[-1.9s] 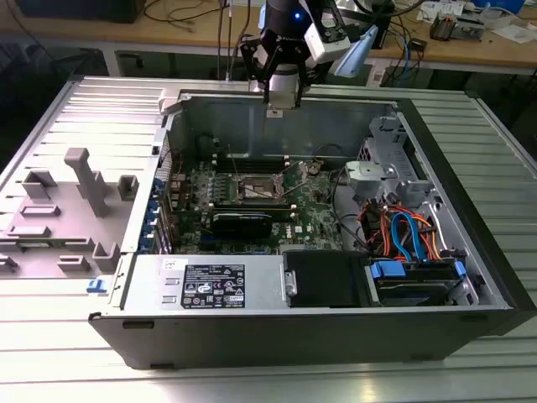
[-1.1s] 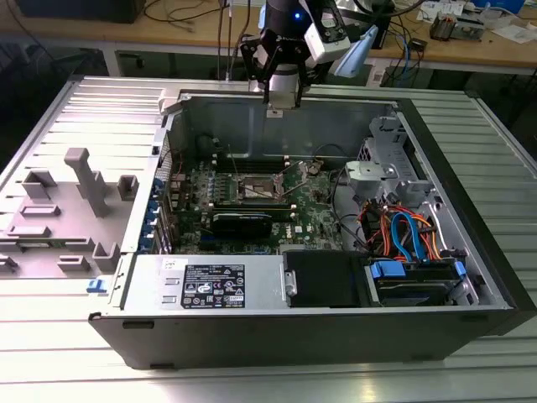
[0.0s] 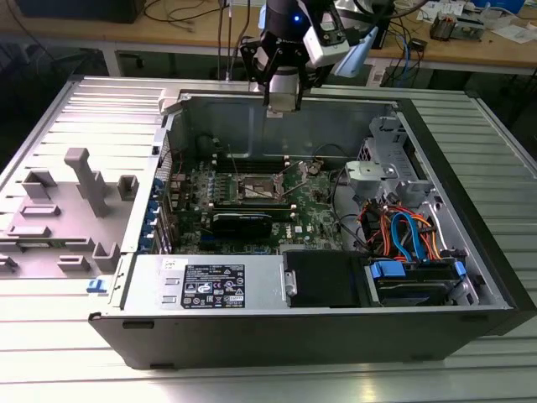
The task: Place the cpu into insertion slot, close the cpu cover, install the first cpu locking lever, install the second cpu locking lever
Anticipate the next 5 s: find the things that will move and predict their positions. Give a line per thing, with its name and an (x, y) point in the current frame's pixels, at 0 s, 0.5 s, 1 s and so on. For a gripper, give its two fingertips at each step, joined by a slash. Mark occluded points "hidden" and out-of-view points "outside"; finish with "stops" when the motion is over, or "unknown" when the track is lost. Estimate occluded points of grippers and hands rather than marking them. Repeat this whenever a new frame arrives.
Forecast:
gripper: (295, 105)/(268, 103) (295, 105)/(268, 103) (295, 106)/(268, 103) (296, 109)/(269, 106) (296, 111)/(269, 107) (296, 112)/(269, 107) stops

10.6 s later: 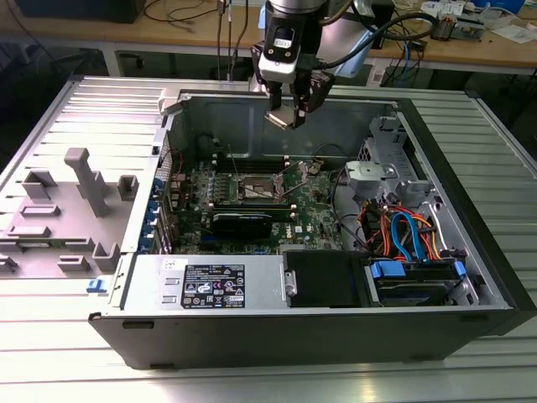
gripper: (296, 124)/(276, 111) (296, 125)/(277, 111) (296, 126)/(279, 112) (295, 127)/(280, 113) (295, 127)/(280, 113) (295, 129)/(281, 114) (294, 130)/(282, 115) (292, 131)/(281, 115) (290, 132)/(281, 116) stops

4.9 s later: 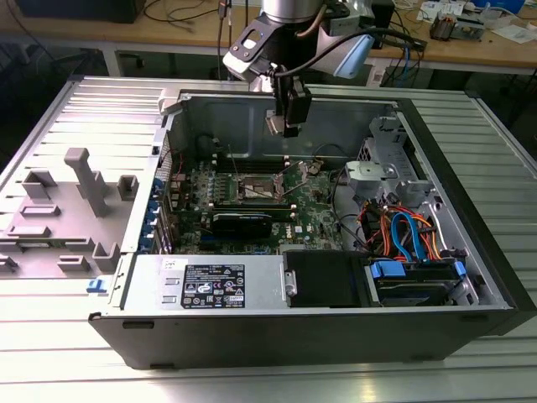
gripper: (289, 135)/(282, 118) (289, 135)/(282, 118) (289, 135)/(282, 118) (289, 135)/(282, 118) (288, 136)/(283, 119) (287, 138)/(284, 121) (286, 139)/(285, 122) (285, 140)/(286, 123) (284, 142)/(287, 125) (284, 142)/(285, 125) (280, 143)/(281, 126)

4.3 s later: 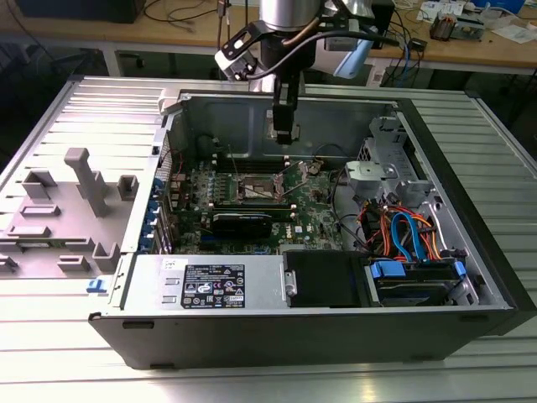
silver CPU chip: (284, 132) (280, 133) (278, 134) (276, 135) (274, 136) (273, 139) (272, 142) (272, 145) stops
gripper: (284, 142)/(286, 125) (281, 143)/(283, 126) (279, 144)/(280, 126) (278, 145)/(277, 128) (273, 147)/(272, 129) (273, 147)/(272, 129) (273, 147)/(272, 130) (273, 151)/(271, 133) (272, 158)/(271, 141) stops

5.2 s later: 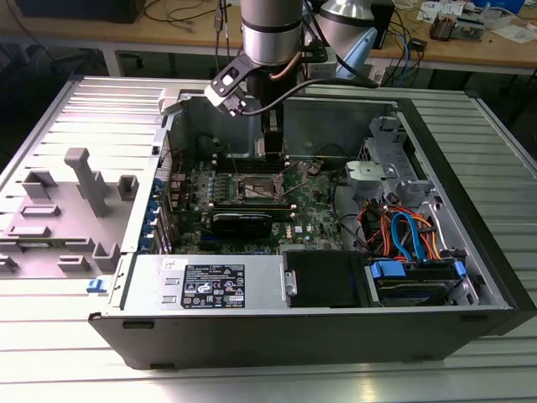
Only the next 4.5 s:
silver CPU chip: (272, 148) (271, 150) (269, 155) (265, 160) (264, 165) (263, 169) stops
gripper: (272, 159)/(271, 141) (271, 161)/(270, 143) (270, 165)/(269, 148) (266, 171)/(265, 153) (264, 174)/(264, 157) (264, 178)/(263, 160) stops

